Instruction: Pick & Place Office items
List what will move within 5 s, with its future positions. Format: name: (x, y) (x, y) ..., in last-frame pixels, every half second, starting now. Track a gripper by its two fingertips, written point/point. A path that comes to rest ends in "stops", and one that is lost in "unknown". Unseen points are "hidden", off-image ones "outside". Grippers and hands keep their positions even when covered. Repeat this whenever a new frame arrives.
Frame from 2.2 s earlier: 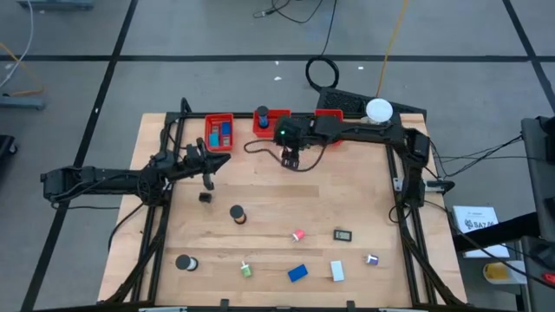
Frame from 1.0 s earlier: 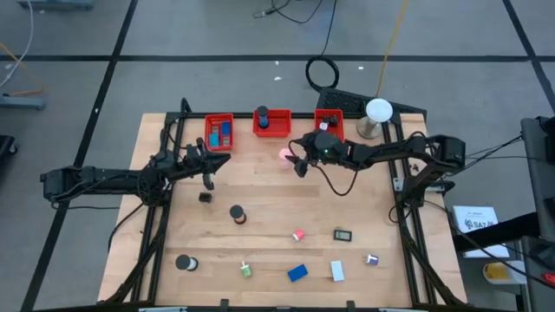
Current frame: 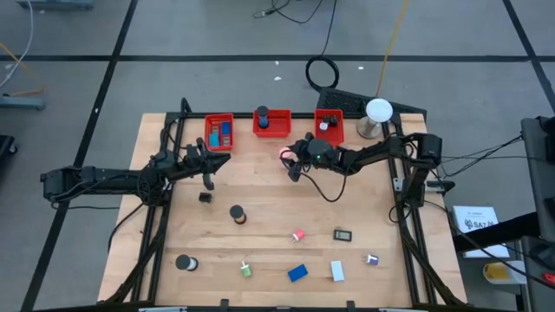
pink bottle: (286, 158) (278, 123) (278, 117) stops
robot's left gripper: (231, 155)/(231, 157) (231, 155)/(231, 157) (231, 155)/(231, 157) (231, 155)/(231, 157) (231, 155)/(231, 157) (231, 155)/(231, 157) (231, 155)/(231, 157) (232, 159)/(232, 160) (238, 170)/(238, 170) (242, 178)/(242, 178) (258, 194)/(258, 194)
robot's right gripper: (280, 156)/(285, 148) (273, 124)/(279, 115) (273, 115)/(278, 107) (276, 114)/(281, 107) (277, 116)/(282, 108) (277, 115)/(283, 105) (287, 125)/(291, 118) (314, 168)/(315, 167) (315, 180)/(315, 179) (318, 196)/(319, 193) (310, 233)/(307, 220)

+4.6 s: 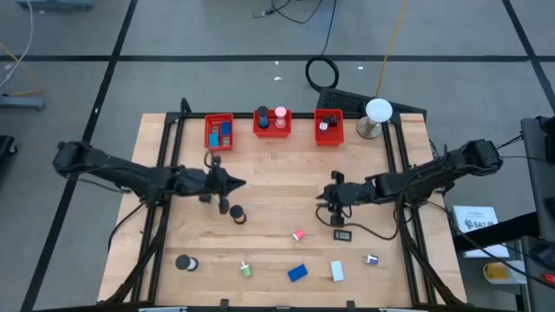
pink thread spool: (298, 235) (298, 235) (297, 235) (302, 225) (310, 207) (310, 202) (310, 201) (305, 196) (296, 182) (303, 177) hidden
robot's left gripper: (246, 182)/(247, 183) (261, 197)/(261, 197) (269, 204)/(269, 205) (267, 202)/(270, 210) (286, 191)/(289, 205) (306, 194)/(308, 209) (307, 197)/(308, 207) (304, 192)/(304, 199) (293, 176)/(294, 183) (303, 175)/(304, 182) (303, 172)/(304, 178)
robot's right gripper: (316, 205)/(316, 199) (307, 235)/(304, 222) (300, 241)/(297, 230) (299, 235)/(298, 228) (311, 207)/(311, 201) (311, 207)/(311, 200) (311, 205)/(311, 198) (312, 204)/(312, 193) (327, 197)/(328, 193) (333, 194)/(333, 193) (334, 194)/(334, 194)

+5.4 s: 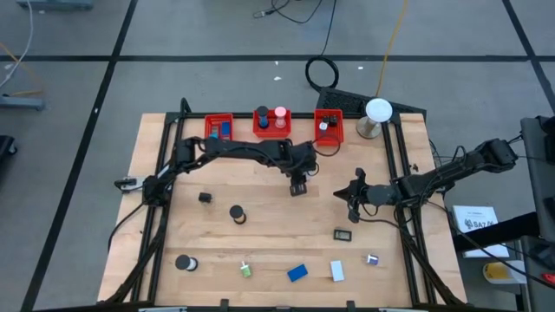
robot's left gripper: (303, 173)/(304, 179) (302, 173)/(303, 182) (304, 167)/(305, 174) (283, 178)/(283, 179) (248, 179)/(248, 180) stops
robot's right gripper: (334, 194)/(334, 194) (334, 194)/(334, 194) (334, 194)/(334, 194) (335, 190)/(335, 190) (333, 185)/(334, 185) (327, 178)/(328, 174) (310, 183)/(316, 171) (301, 179)/(309, 167) (304, 177)/(308, 171) (318, 142)/(323, 138) (329, 126)/(334, 123)

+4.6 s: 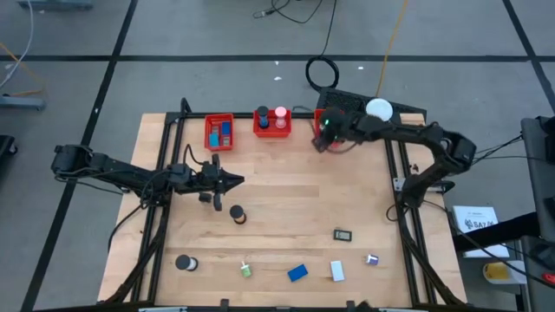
black eraser with label: (343, 235) (343, 235) (343, 235) (343, 235) (343, 235) (343, 235) (343, 235) (343, 235) (343, 235) (342, 234) (331, 223)
robot's left gripper: (245, 178)/(245, 180) (245, 178)/(245, 180) (245, 178)/(245, 180) (245, 178)/(245, 180) (245, 178)/(245, 180) (245, 175)/(245, 177) (261, 184)/(261, 184) (268, 185)/(268, 186) (268, 185)/(268, 186) (268, 185)/(268, 186) (263, 175)/(263, 175)
robot's right gripper: (322, 134)/(327, 130) (328, 128)/(334, 125) (328, 130)/(333, 127) (325, 129)/(333, 124) (323, 128)/(328, 124) (323, 164)/(324, 163) (326, 191)/(326, 190) (346, 223)/(346, 215) (352, 245)/(353, 230) (348, 245)/(349, 232) (338, 225)/(339, 218)

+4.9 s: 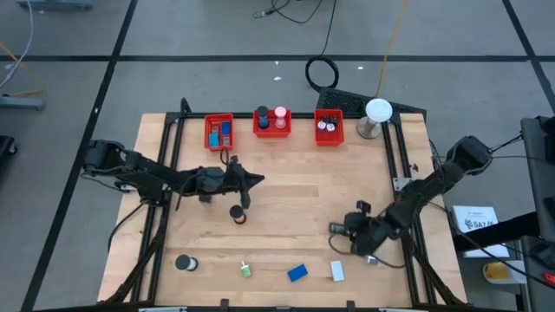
black eraser with label: (338, 229) (300, 202) (273, 185) (267, 186) (266, 186) (266, 186) hidden hidden hidden hidden hidden
robot's left gripper: (265, 177)/(265, 178) (254, 175)/(254, 176) (250, 180)/(250, 180) (250, 181)/(250, 181) (250, 179)/(250, 179) (261, 173)/(265, 181) (267, 176)/(275, 187) (268, 179)/(275, 188) (271, 177)/(276, 182) (257, 147)/(263, 151) (234, 128)/(242, 130)
robot's right gripper: (342, 234)/(344, 226) (306, 194)/(307, 187) (275, 188)/(274, 181) (272, 189)/(270, 179) (286, 181)/(285, 173) (322, 182)/(322, 180) (334, 179)/(334, 178) stops

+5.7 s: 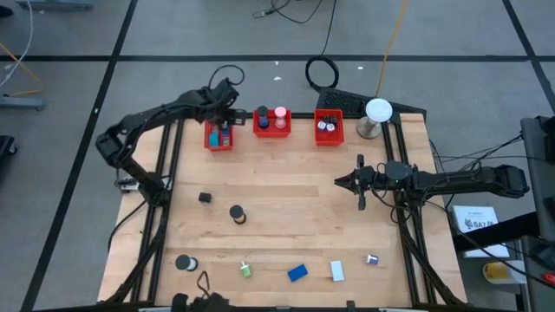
robot's left gripper: (223, 118)/(231, 119) (220, 119)/(227, 119) (219, 123)/(226, 123) (218, 120)/(225, 120) (221, 120)/(228, 120) (221, 128)/(229, 127) (222, 124)/(231, 124) (253, 130)/(254, 131) (262, 152)/(262, 152) (261, 161)/(261, 161) (231, 161)/(231, 161)

